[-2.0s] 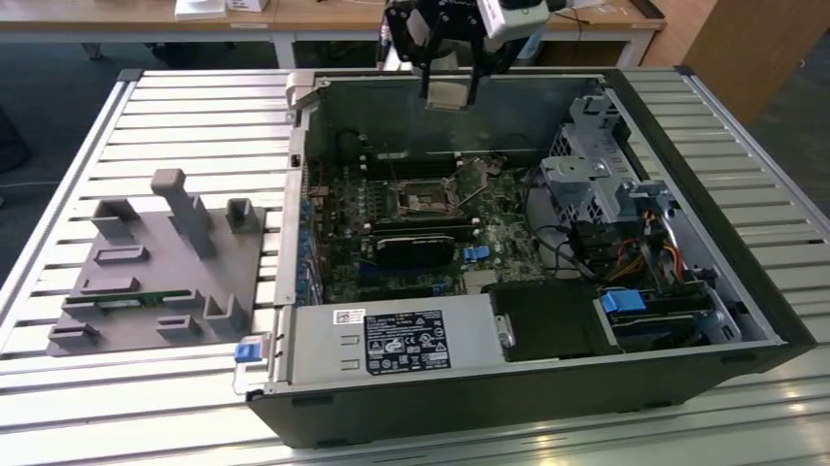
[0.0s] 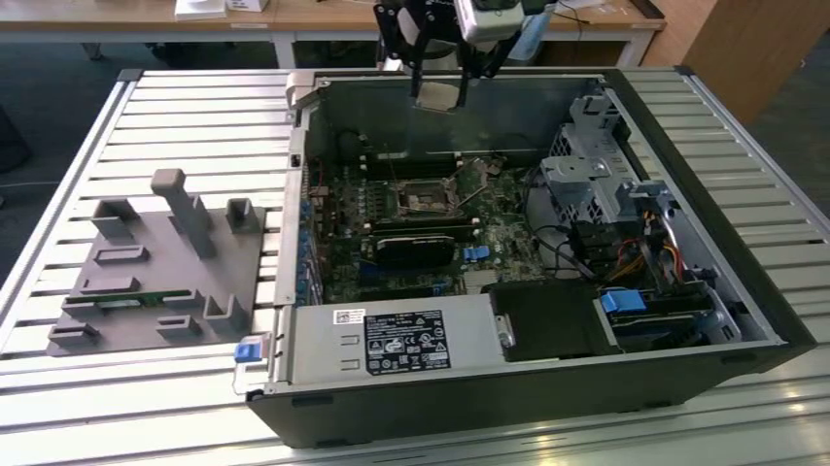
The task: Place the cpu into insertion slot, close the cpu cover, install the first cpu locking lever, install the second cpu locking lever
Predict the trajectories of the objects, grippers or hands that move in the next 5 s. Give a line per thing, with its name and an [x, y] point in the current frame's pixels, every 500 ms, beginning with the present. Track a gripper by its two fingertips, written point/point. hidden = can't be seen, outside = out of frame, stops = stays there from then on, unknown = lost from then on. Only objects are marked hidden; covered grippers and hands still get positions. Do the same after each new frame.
silver CPU: [437, 97] [434, 97] [429, 98] [428, 98] [427, 98] [426, 98] [424, 98] stops
gripper: [459, 100]/[419, 92] [456, 101]/[418, 92] [451, 101]/[413, 92] [450, 101]/[412, 92] [450, 102]/[412, 92] [449, 102]/[411, 91] stops

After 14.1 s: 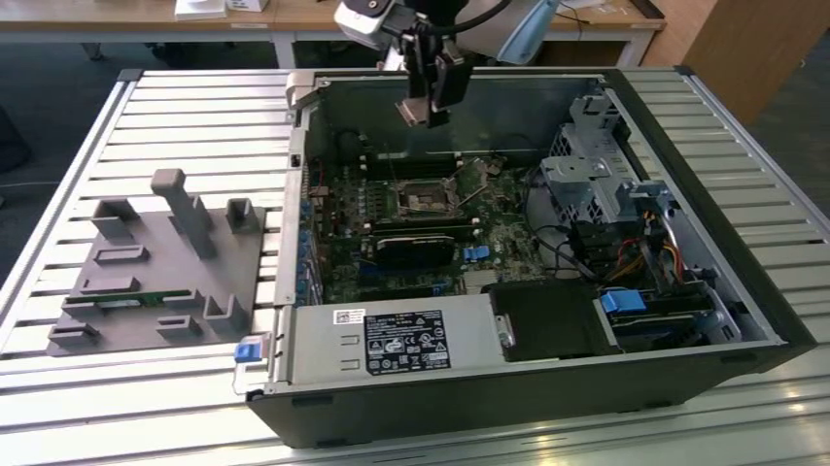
silver CPU: [421, 110] [421, 111] [421, 112] [421, 113] [421, 114] [421, 115] [422, 117] [423, 121] [423, 125] stops
gripper: [436, 123]/[420, 99] [435, 125]/[421, 100] [434, 126]/[422, 101] [434, 127]/[422, 102] [434, 128]/[423, 103] [433, 130]/[423, 105] [433, 131]/[424, 106] [432, 134]/[424, 109] [432, 139]/[423, 114] stops

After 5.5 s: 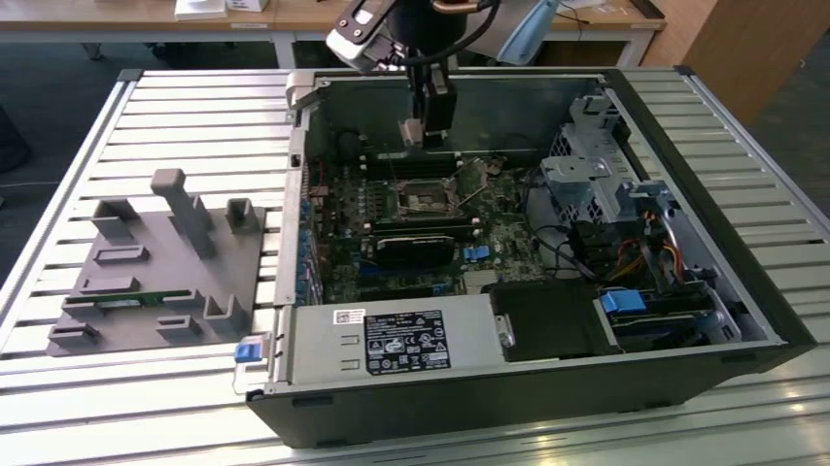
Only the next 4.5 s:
silver CPU: [423, 132] [423, 133] [423, 134] [423, 135] [423, 136] [423, 138] [423, 139] [423, 142] [423, 145] [423, 149]
gripper: [431, 145]/[423, 121] [431, 146]/[423, 122] [431, 147]/[423, 122] [430, 148]/[423, 123] [429, 150]/[424, 125] [429, 152]/[424, 127] [430, 153]/[425, 128] [430, 155]/[425, 130] [429, 158]/[424, 133] [429, 163]/[424, 138]

